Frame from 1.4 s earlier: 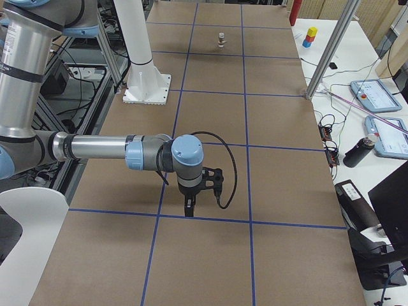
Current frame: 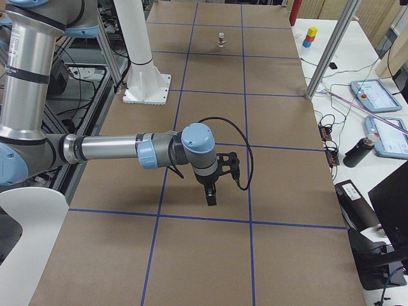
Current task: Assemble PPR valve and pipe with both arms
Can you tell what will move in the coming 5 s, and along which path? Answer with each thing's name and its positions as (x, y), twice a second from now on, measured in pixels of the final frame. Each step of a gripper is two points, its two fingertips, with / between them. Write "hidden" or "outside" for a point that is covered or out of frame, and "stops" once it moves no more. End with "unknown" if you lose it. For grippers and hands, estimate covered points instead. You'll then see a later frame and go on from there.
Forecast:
white PPR valve: (221, 40) (221, 40) (221, 40) (221, 40) (221, 40) (221, 40) (222, 39) (221, 38) (221, 37) (224, 42) (224, 57)
robot's left gripper: outside outside (228, 3)/(223, 6) (225, 22)/(220, 26) (227, 33)/(222, 37) (226, 38)/(222, 43) (225, 39)/(221, 43) (222, 40)/(219, 43) (220, 37)/(218, 40) (225, 41)/(224, 44) (223, 57)/(225, 60)
robot's right gripper: (211, 180)/(214, 202) (217, 176)/(221, 197) stops

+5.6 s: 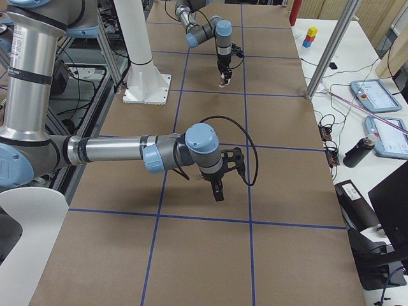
robot's left gripper: (223, 80)/(226, 84) (222, 85)/(225, 89) (222, 86)/(225, 90) (222, 87)/(225, 91) (222, 87)/(225, 91) (221, 84)/(225, 90) (219, 74)/(223, 81) (217, 47)/(216, 55) (226, 17)/(221, 25) outside/(223, 5) outside/(222, 4)
robot's right gripper: (217, 175)/(221, 197) (217, 175)/(221, 197) (217, 175)/(221, 197) (217, 175)/(221, 197) (217, 175)/(221, 197) (217, 175)/(221, 197) (217, 175)/(221, 197) (217, 175)/(221, 196) (218, 167)/(221, 189) (215, 161)/(219, 180) (208, 163)/(215, 179)

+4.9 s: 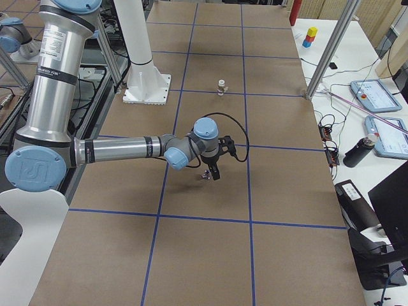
small metal pipe fitting: (206, 175) (206, 175) (206, 175) (206, 175) (208, 171) (219, 150) (228, 127) (225, 100) (222, 73) stops
robot's right gripper: (209, 162)/(215, 178) (205, 167)/(212, 183) (205, 167)/(212, 182) (205, 170)/(210, 180) (206, 172)/(208, 177) (216, 157)/(218, 162) (231, 120)/(232, 124) (228, 84)/(228, 89) (223, 71)/(222, 75) (224, 72)/(223, 75) (223, 76)/(222, 79)

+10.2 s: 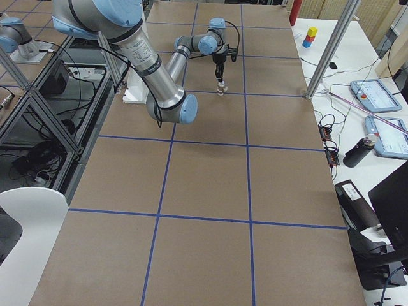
robot's right gripper: (221, 79)/(220, 82) (221, 80)/(220, 83) (222, 80)/(221, 83) (222, 81)/(221, 84) (223, 79)/(221, 84) (224, 74)/(221, 83) (231, 70)/(229, 80) (242, 83)/(243, 95) (251, 110)/(256, 123) (246, 141)/(254, 157) (226, 175)/(230, 195)

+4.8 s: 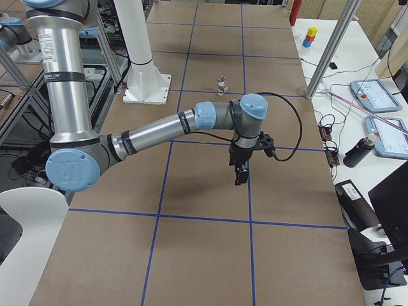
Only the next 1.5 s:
robot's right gripper: (233, 164)/(239, 183) (221, 183)/(223, 204) (219, 189)/(221, 210) (216, 190)/(218, 211)

